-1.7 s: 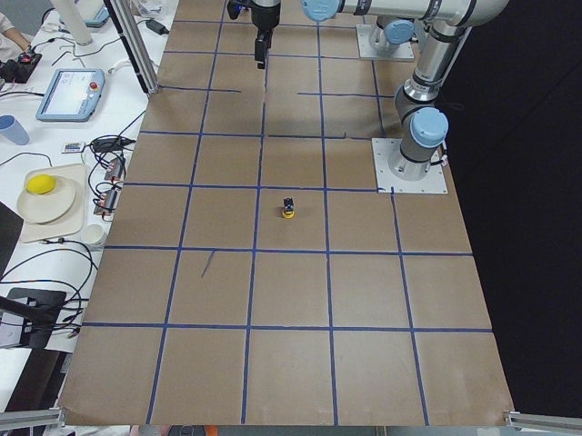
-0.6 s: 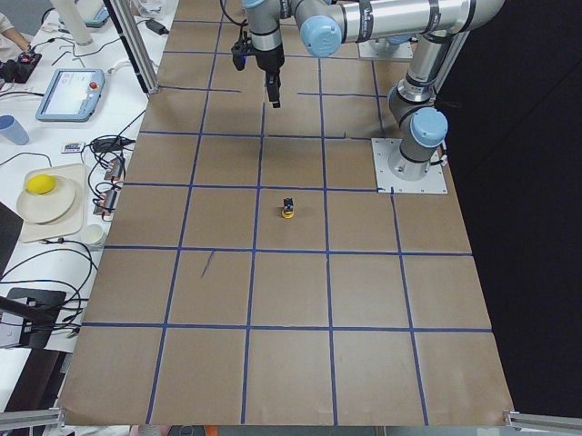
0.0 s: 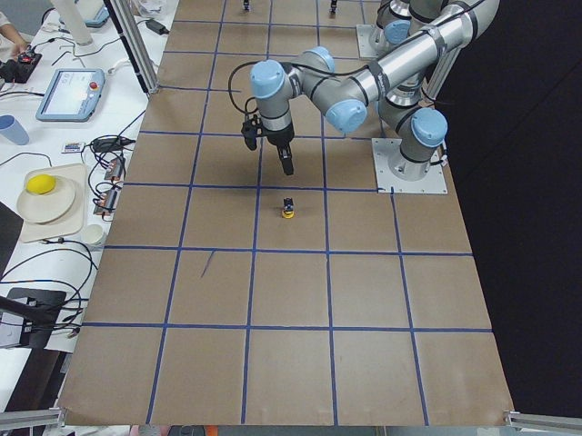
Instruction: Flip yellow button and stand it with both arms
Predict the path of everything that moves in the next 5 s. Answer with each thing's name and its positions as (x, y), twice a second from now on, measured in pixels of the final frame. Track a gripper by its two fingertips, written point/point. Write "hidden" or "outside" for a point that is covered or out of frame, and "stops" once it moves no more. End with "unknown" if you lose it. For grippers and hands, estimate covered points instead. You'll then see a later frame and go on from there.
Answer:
yellow and black push button: (288, 208) (288, 208) (288, 208) (288, 208) (286, 196) (278, 161) (274, 140) (271, 24) hidden hidden hidden
robot's left gripper: (291, 173)/(285, 151) (289, 209)/(287, 187) (291, 217)/(288, 195) (291, 218)/(289, 198) (289, 212)/(288, 202) (280, 182)/(279, 172) (269, 114)/(268, 103) (271, 54)/(270, 42) (278, 11)/outside (281, 0)/outside outside

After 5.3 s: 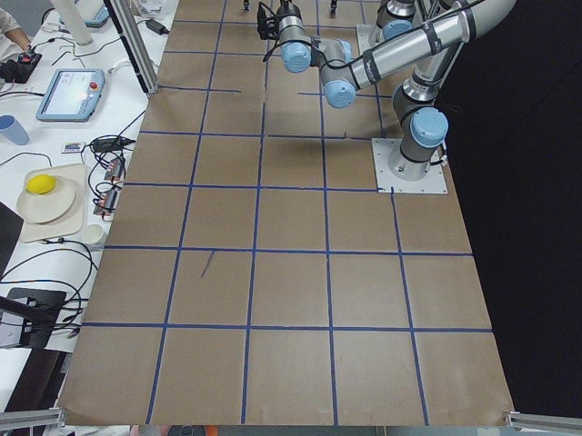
robot's left gripper: outside outside outside outside outside (282, 6)/outside (264, 10)/outside (253, 31)/(248, 0) (250, 59)/(243, 32) (255, 71)/(252, 50) (262, 79)/(263, 61)

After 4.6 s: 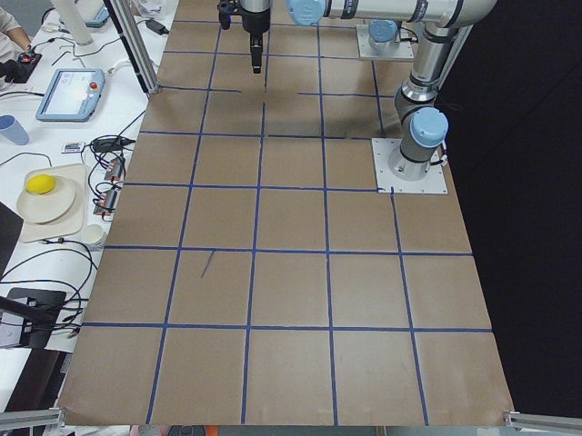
robot's left gripper: (257, 74)/(256, 54) (263, 80)/(264, 61) (265, 77)/(266, 59) stops
robot's right gripper: outside outside outside outside (282, 1)/outside (282, 2)/outside (281, 3)/outside (277, 1)/outside outside outside outside

